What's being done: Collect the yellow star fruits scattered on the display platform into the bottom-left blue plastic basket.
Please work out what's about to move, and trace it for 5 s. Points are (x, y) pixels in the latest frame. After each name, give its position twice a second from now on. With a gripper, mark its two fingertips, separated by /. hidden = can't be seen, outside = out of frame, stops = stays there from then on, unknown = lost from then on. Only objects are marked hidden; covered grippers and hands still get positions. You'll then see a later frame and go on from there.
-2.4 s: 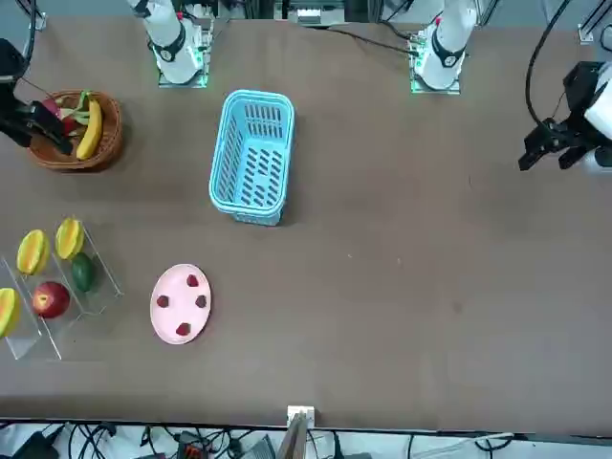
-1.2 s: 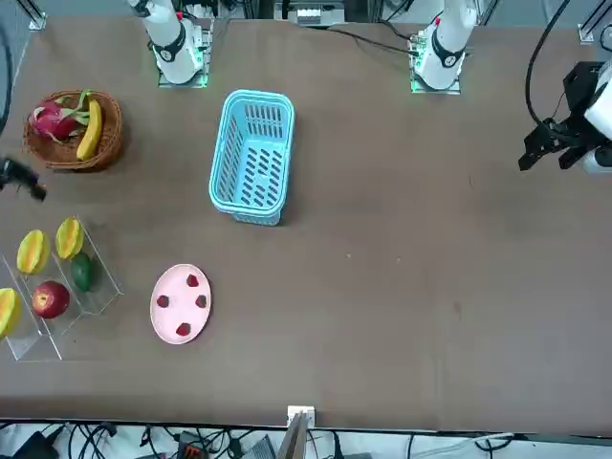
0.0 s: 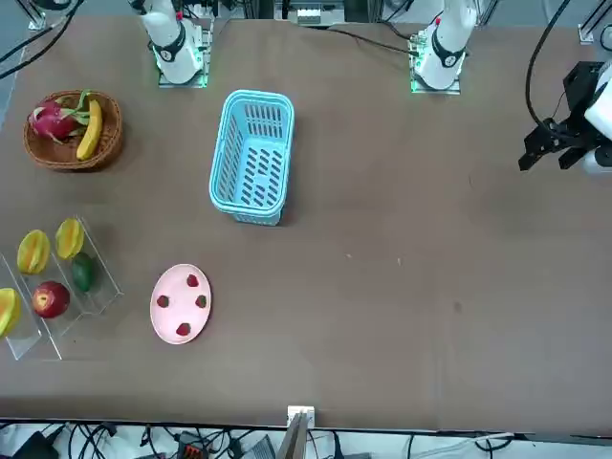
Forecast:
yellow star fruit: (4, 313) (4, 313) (4, 313) (4, 313) (4, 313) (4, 314) (4, 316) (4, 313) (0, 278) (36, 203) (145, 161)
left gripper: outside outside (5, 307)/(0, 299) (8, 310)/(1, 301) (10, 313)/(2, 304) (8, 316)/(1, 307) (2, 317)/(0, 309) (2, 313)/(0, 306) outside (33, 207)/(32, 196) (146, 164)/(148, 151)

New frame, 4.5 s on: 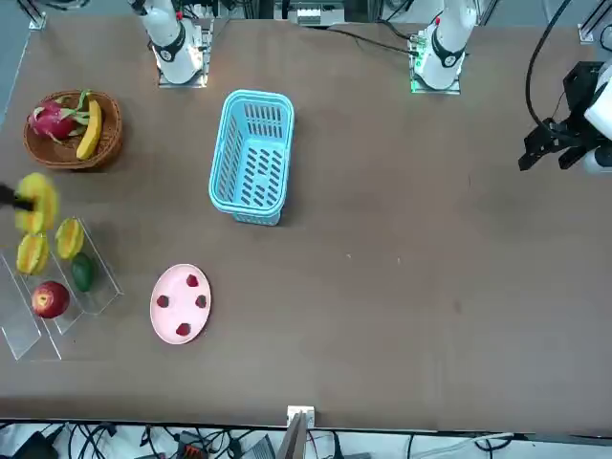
yellow star fruit: (36, 203) (145, 161) (219, 141) (248, 155) (271, 181) (268, 184) stops
left gripper: (33, 207)/(32, 196) (146, 164)/(148, 151) (220, 145)/(229, 128) (237, 150)/(248, 133) (203, 157)/(205, 140) (86, 184)/(79, 170) (26, 208)/(20, 199) (26, 226)/(20, 215) (29, 241)/(23, 230) (33, 252)/(29, 240) (40, 256)/(33, 243)

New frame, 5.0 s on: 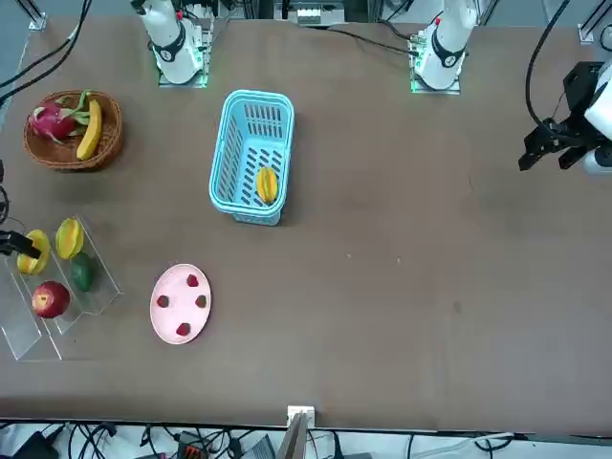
yellow star fruit: (33, 251) (33, 251) (33, 251) (34, 253) (55, 231) (75, 209) (96, 186) (204, 140) (246, 142) (254, 170) (252, 173)
left gripper: (40, 256)/(33, 243) (43, 257)/(36, 244) (41, 258)/(35, 246) (32, 262)/(28, 251) (52, 242)/(48, 231) (72, 222)/(69, 211) (92, 203)/(90, 191) (208, 158)/(204, 124) (256, 153)/(255, 124) (253, 151)/(251, 117) (218, 148)/(208, 105)

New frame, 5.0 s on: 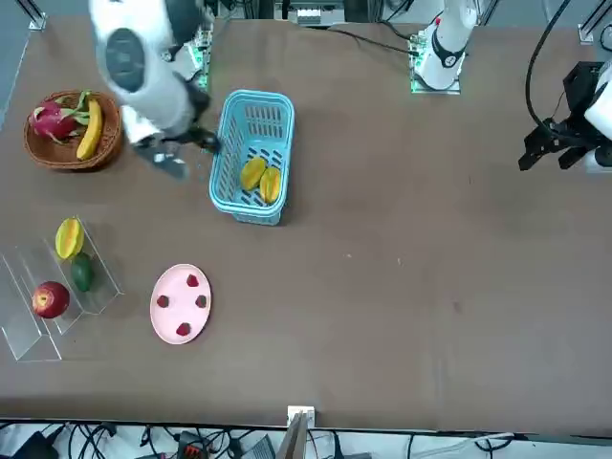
left gripper: (218, 148)/(208, 105) (119, 177)/(107, 164) (64, 199)/(57, 187) (48, 213)/(44, 202) (63, 219)/(58, 208) (67, 224)/(63, 213) (71, 228)/(66, 216) (74, 230)/(69, 219) stops

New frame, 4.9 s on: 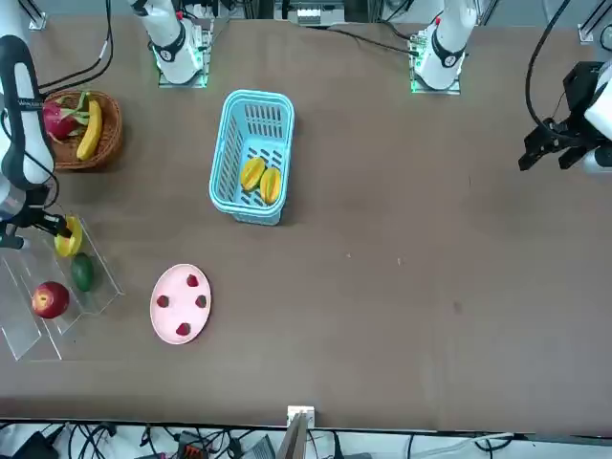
yellow star fruit: (68, 236) (67, 227) (79, 205) (138, 168) (222, 146) (245, 178) (243, 197) (246, 197) stops
left gripper: (71, 235)/(66, 224) (69, 226)/(63, 216) (80, 206)/(75, 196) (140, 171)/(135, 160) (232, 144)/(228, 132) (248, 160)/(254, 150) (214, 160)/(215, 149) (124, 130)/(116, 121) (34, 100)/(17, 93) (42, 109)/(14, 105) (51, 117)/(11, 117)

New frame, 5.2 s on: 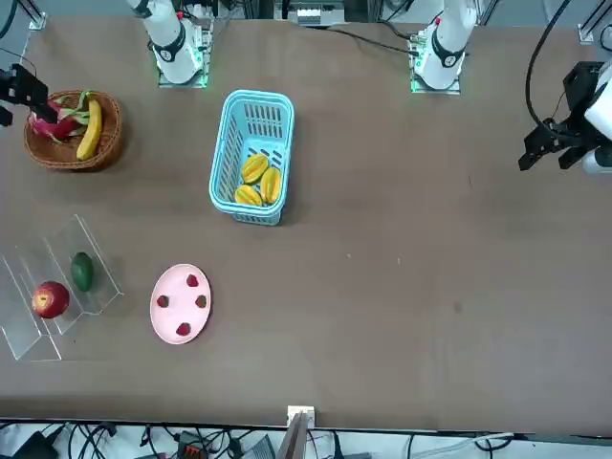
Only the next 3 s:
left gripper: (55, 121)/(10, 123) (54, 121)/(8, 124) (58, 127)/(12, 130) (66, 138)/(19, 138) (70, 136)/(24, 137) (74, 135)/(29, 136) (76, 134)/(32, 135)

